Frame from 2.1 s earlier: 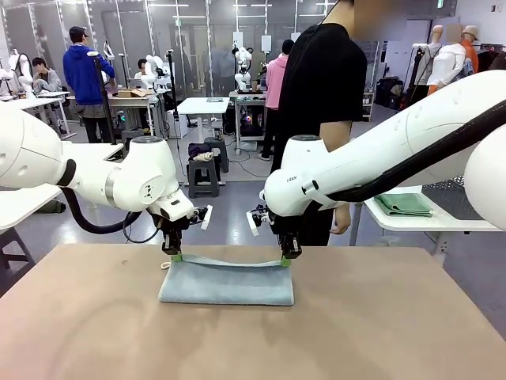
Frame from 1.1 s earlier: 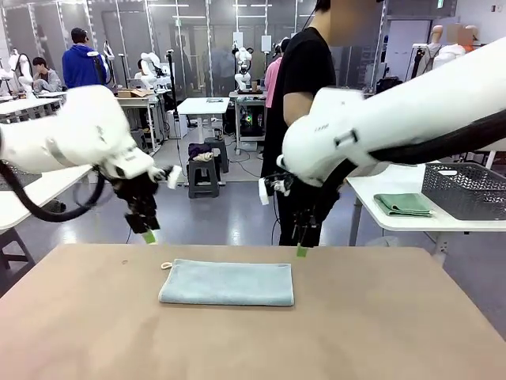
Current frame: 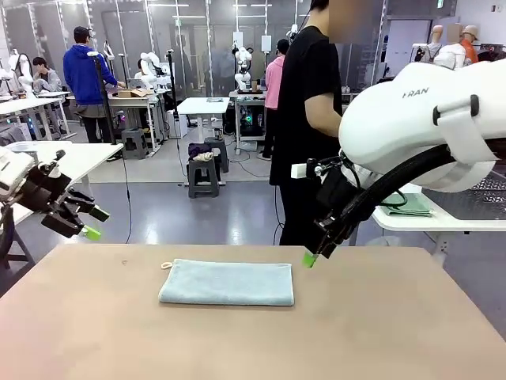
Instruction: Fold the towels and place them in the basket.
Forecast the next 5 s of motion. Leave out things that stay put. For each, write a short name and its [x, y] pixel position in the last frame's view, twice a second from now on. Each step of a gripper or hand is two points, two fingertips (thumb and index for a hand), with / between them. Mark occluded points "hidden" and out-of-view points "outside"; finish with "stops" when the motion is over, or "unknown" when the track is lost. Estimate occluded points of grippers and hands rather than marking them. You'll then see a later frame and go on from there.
robot's right gripper: [323, 256]/[305, 263] [321, 257]/[304, 265] [319, 247]/[286, 247] [313, 259]/[276, 246] [311, 257]/[274, 243] [310, 262]/[274, 250] [308, 271]/[274, 263] [303, 276]/[270, 269] [299, 283]/[267, 277] [300, 285]/[268, 280] [297, 286]/[272, 282]

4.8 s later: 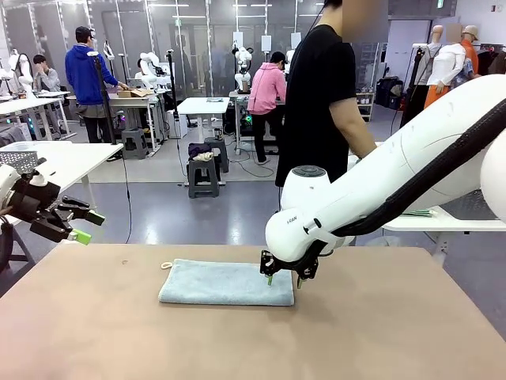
light blue towel with loop: [227, 283] [227, 283] [227, 283] [227, 283] [228, 283] [258, 285] [282, 287] [274, 283] [259, 282] [251, 280] [249, 281]
green towel: [368, 162] hidden [370, 148] [373, 158] hidden hidden hidden hidden hidden hidden hidden
hand on the right: outside [362, 150]/[368, 153] [365, 133]/[375, 132] [372, 142]/[382, 141] [367, 154]/[376, 156] outside outside outside outside outside outside
robot's right gripper: [298, 286]/[270, 282] [296, 285]/[273, 282] [293, 287]/[274, 284] [285, 287]/[280, 286] [283, 287]/[281, 286] [304, 283]/[302, 283] [336, 287]/[335, 287] [321, 261]/[319, 261] [276, 250]/[275, 250] [243, 261]/[242, 261] [229, 268]/[228, 268]

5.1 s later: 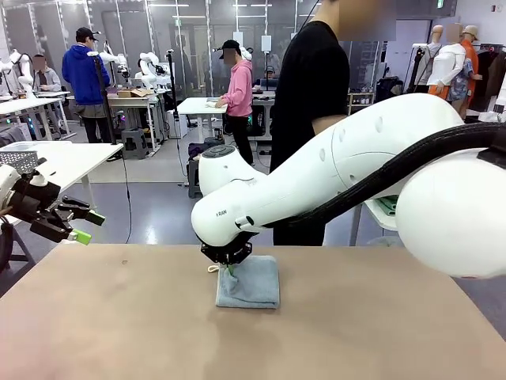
hand on the left: outside outside [395, 202]/[402, 211] outside outside [340, 230]/[331, 234] [332, 228]/[323, 233] outside outside [299, 190]/[293, 196] [320, 167]/[317, 175]
hand on the right: outside outside outside outside outside outside outside [355, 147]/[364, 148] [367, 145]/[377, 145] [377, 142]/[387, 142] [370, 137]/[378, 141]
robot's right gripper: [230, 270]/[227, 270] [233, 271]/[217, 270] [258, 257]/[232, 253] [289, 263]/[262, 254] [290, 264]/[262, 255] [290, 264]/[262, 255] [290, 264]/[262, 255] [290, 273]/[262, 264] [288, 278]/[262, 271] [286, 282]/[259, 274] [282, 285]/[261, 279]

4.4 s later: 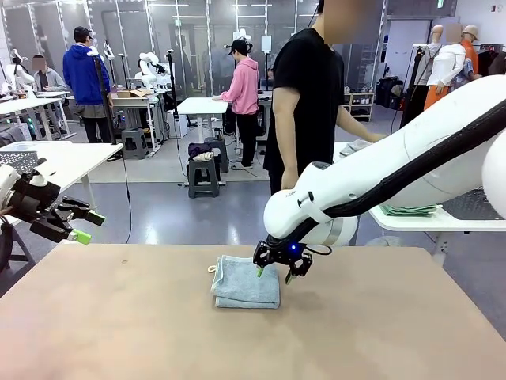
light blue towel with loop: [247, 282] [247, 282] [247, 282] [247, 282] [247, 282] [252, 282] [316, 281] [373, 278] [397, 274] [406, 272] [406, 272]
light blue towel with white tag: [365, 152] [361, 155] [357, 157] [353, 160] [341, 168] [320, 175] [277, 178] [252, 181] [258, 183] [259, 193] [256, 206]
hand on the left: [295, 194]/[289, 200] [316, 172]/[312, 179] [337, 150]/[336, 158] [357, 127]/[360, 136] [340, 137]/[340, 146] [313, 144]/[311, 153] [272, 145]/[270, 154] [246, 146]/[245, 154] [244, 147]/[242, 155] [238, 157]/[236, 164] [231, 174]/[228, 180]
hand on the right: [379, 143]/[389, 142] [371, 138]/[380, 141] [364, 132]/[371, 139] [357, 127]/[361, 138] [340, 135]/[343, 145] [314, 141]/[316, 150] [275, 144]/[277, 153] [260, 151]/[261, 160] [280, 165]/[280, 175] [287, 176]/[287, 185] [286, 184]/[287, 192]
robot's right gripper: [286, 282]/[260, 274] [282, 285]/[261, 278] [277, 284]/[264, 280] [272, 282]/[267, 281] [270, 281]/[269, 281] [274, 281]/[272, 281] [334, 282]/[332, 282] [405, 279]/[404, 279] [428, 273]/[422, 272] [436, 269]/[416, 267] [447, 246]/[420, 245]

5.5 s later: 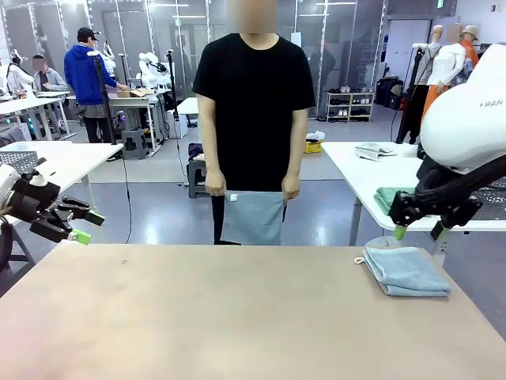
light blue towel with white tag: [253, 220] [227, 226] [221, 229] [230, 235] [234, 222] [236, 204] [227, 251] [215, 313] [219, 315] [222, 316] [225, 317]
hand on the left: [224, 190]/[220, 196] [194, 195]/[190, 200] [187, 199]/[182, 206] [197, 203]/[193, 209] [196, 186]/[194, 193] [192, 164]/[192, 173] [176, 195]/[174, 206] [157, 241]/[152, 252] [164, 245]/[161, 258] [170, 250]/[170, 264] [195, 248]/[198, 261]
hand on the right: [284, 192]/[286, 199] [254, 198]/[256, 207] [248, 199]/[250, 209] [260, 205]/[261, 214] [271, 188]/[269, 198] [281, 165]/[275, 177] [287, 194]/[282, 206] [291, 237]/[290, 248] [290, 240]/[290, 254] [288, 243]/[289, 260] [293, 240]/[295, 256]
robot's right gripper: [432, 239]/[398, 236] [414, 250]/[380, 250] [414, 249]/[380, 249] [414, 249]/[380, 249] [414, 249]/[380, 249] [414, 249]/[380, 249] [414, 249]/[380, 249] [414, 249]/[380, 249] [414, 249]/[380, 249] [414, 249]/[380, 249] [419, 247]/[376, 247]

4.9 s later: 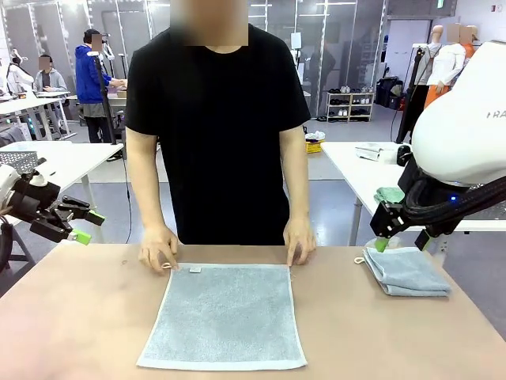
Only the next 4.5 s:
grey towel: [375, 151] [375, 151] hidden hidden hidden hidden hidden [375, 151] [362, 149] [349, 146]
hand on the left: [175, 253]/[177, 268] [277, 226]/[283, 234] [309, 224]/[303, 234] [329, 211]/[325, 221] outside outside outside outside [367, 119]/[368, 127] [373, 119]/[376, 127]
hand on the right: [287, 246]/[289, 265] [315, 214]/[319, 220] outside outside outside outside outside outside [357, 116]/[364, 119] [357, 113]/[365, 114]
robot's left gripper: [89, 242]/[102, 223] [90, 236]/[104, 216] [112, 245]/[129, 221] [119, 258]/[133, 232] [119, 257]/[133, 231] [114, 255]/[126, 224] [115, 282]/[126, 245] [112, 347]/[126, 301] [133, 349]/[144, 304] [134, 353]/[147, 309]
robot's right gripper: [419, 247]/[377, 247] [399, 235]/[360, 244] [343, 233]/[317, 262] [333, 236]/[311, 268] [333, 236]/[311, 268] [307, 241]/[292, 276] [292, 277]/[285, 317] [292, 299]/[293, 342] [292, 306]/[296, 349] [289, 310]/[295, 354]

